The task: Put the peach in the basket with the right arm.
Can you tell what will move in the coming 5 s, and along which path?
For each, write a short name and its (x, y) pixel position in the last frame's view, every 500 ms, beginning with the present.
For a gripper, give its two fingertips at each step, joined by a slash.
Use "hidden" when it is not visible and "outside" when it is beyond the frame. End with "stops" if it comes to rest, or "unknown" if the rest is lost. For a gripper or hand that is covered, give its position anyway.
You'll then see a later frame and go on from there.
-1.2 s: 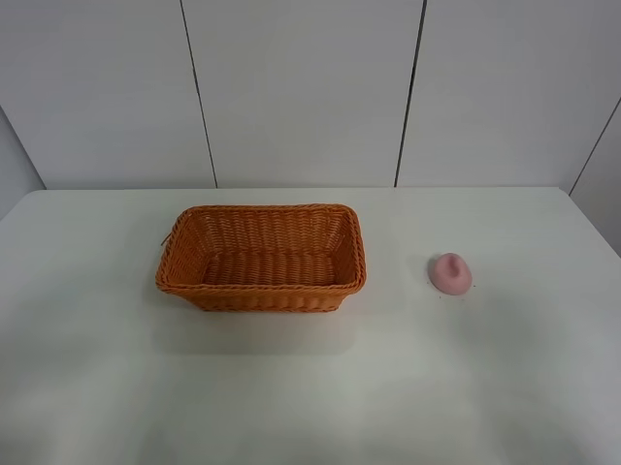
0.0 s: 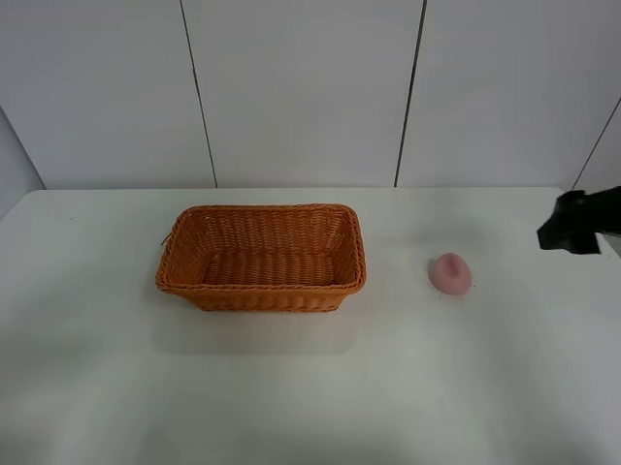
pink peach: (451, 274) (451, 274) (451, 274) (451, 274) (452, 274) (441, 266) (388, 242) (335, 218) (290, 213) (271, 263) (263, 264)
black robot gripper: (543, 247)/(598, 252) (469, 244)/(529, 239) (433, 244)/(490, 235) (427, 258)/(483, 249) (429, 279)/(474, 270) (432, 265)/(452, 255) (379, 241)/(398, 231) (326, 217)/(344, 206) (279, 213)/(298, 201) (248, 267)/(282, 252) (236, 217)/(290, 191)

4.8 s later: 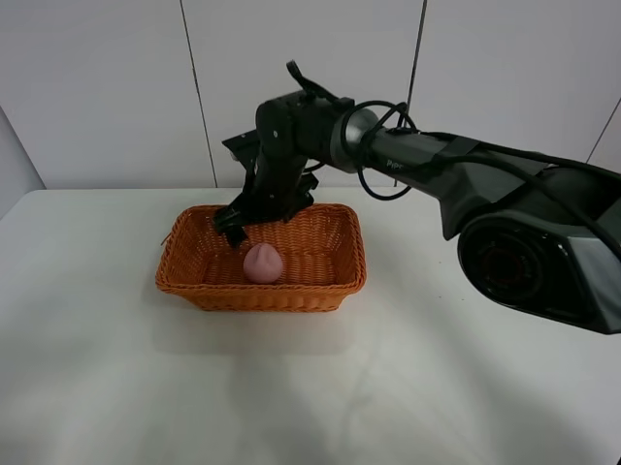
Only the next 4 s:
black robot gripper: (235, 247)/(285, 220) (243, 186)/(300, 162) (369, 158)/(425, 146) (440, 144)/(497, 139) (466, 153)/(529, 148) (543, 253)/(599, 248) outside outside outside

